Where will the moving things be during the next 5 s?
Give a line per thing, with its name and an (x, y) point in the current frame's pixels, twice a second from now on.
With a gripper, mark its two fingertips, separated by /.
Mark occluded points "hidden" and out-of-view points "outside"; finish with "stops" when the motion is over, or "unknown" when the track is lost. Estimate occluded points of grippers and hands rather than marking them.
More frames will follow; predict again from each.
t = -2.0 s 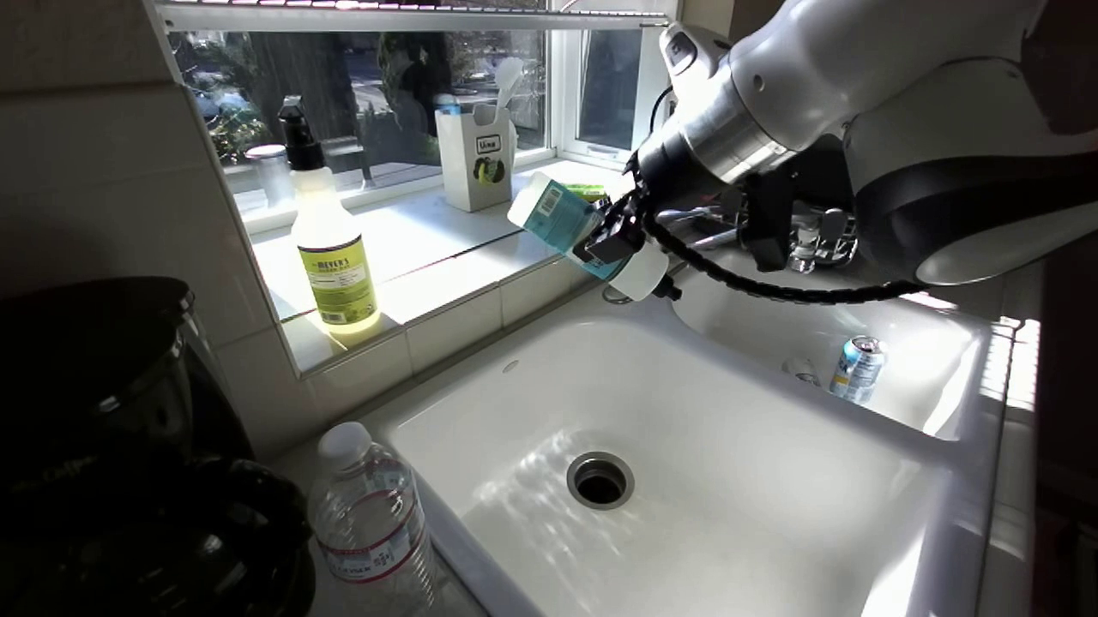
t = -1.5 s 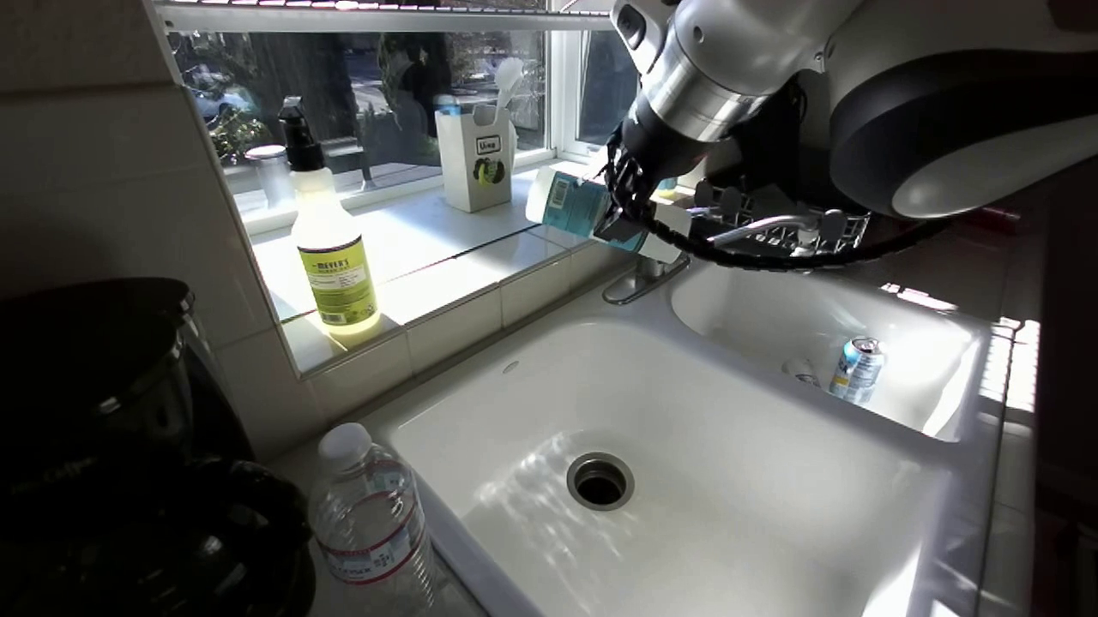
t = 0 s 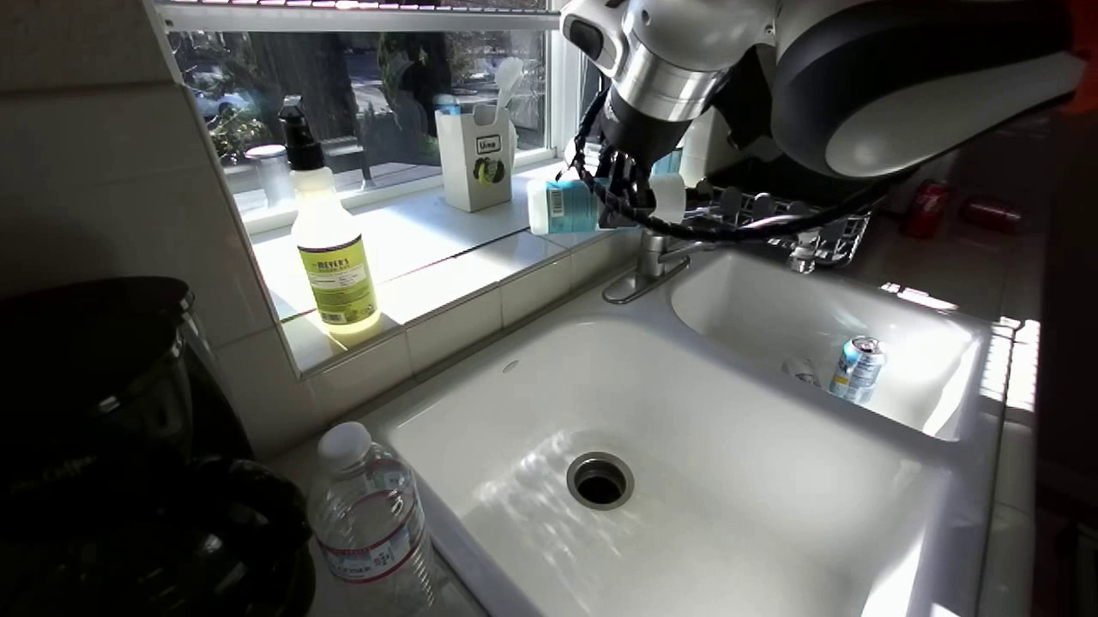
dish soap bottle with teal label: (611, 202) (604, 197) (597, 192) (588, 185) (577, 182) (570, 185) (556, 187) (541, 193) (528, 198) (520, 201) hidden
black robot gripper: (604, 225)/(607, 189) (608, 217)/(598, 184) (611, 209)/(589, 179) (605, 202)/(577, 174) (599, 200)/(567, 172) (594, 200)/(557, 175) (580, 199)/(539, 177) (565, 204)/(523, 183) (552, 207)/(510, 188) (543, 207)/(499, 190) (538, 207)/(493, 192)

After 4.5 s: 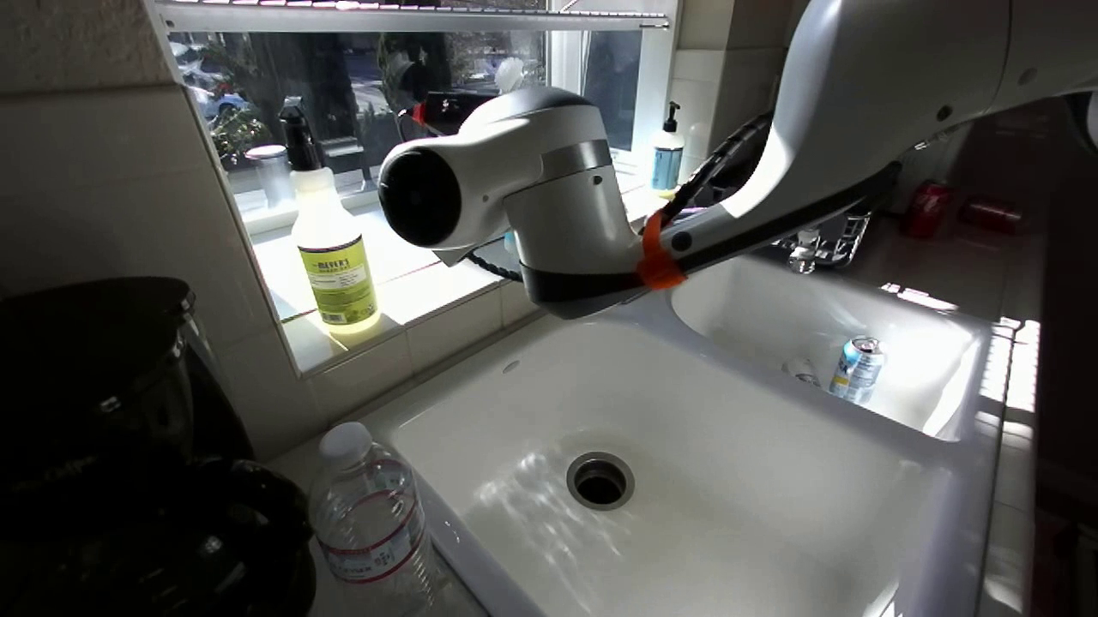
black robot gripper: (544, 207)/(499, 190) (538, 207)/(493, 192) (534, 207)/(489, 192) (537, 208)/(483, 190) (545, 210)/(476, 188) (553, 208)/(468, 183) (554, 200)/(465, 175) stops

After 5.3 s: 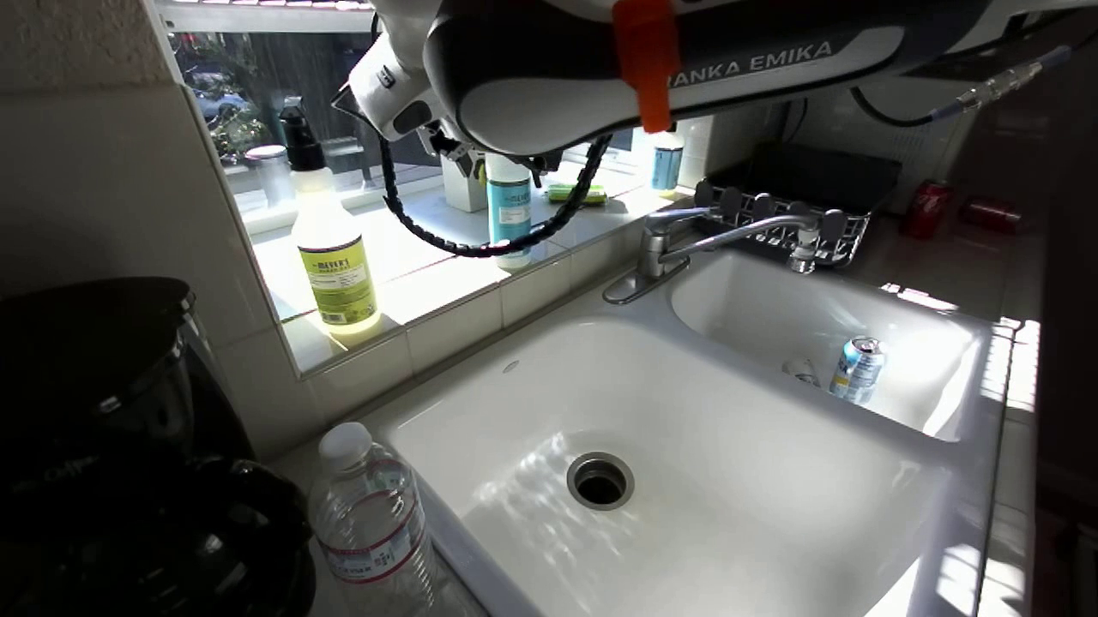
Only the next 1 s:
black robot gripper: (539, 183)/(467, 173) (548, 159)/(478, 139) (566, 144)/(509, 113)

